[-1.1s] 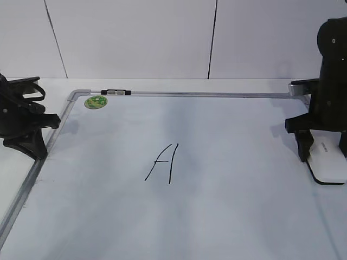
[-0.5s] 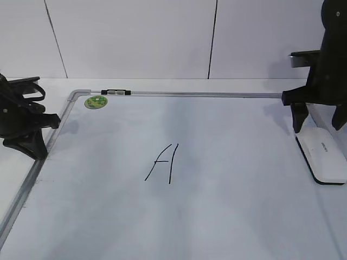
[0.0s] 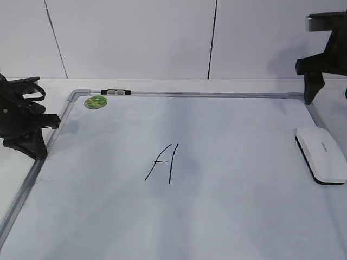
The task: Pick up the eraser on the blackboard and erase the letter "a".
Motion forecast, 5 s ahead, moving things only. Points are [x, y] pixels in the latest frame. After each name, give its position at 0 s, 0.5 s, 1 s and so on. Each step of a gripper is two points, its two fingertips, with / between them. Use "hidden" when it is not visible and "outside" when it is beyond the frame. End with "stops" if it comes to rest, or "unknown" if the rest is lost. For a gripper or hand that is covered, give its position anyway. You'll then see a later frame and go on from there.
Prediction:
robot's left gripper: [74, 138]/[75, 138] [64, 133]/[78, 133] [51, 91]/[69, 90] outside/[25, 34] outside outside outside outside outside outside outside
robot's right gripper: [308, 104]/[346, 100] [310, 90]/outside [316, 73]/outside [335, 33]/outside outside outside outside outside outside outside outside

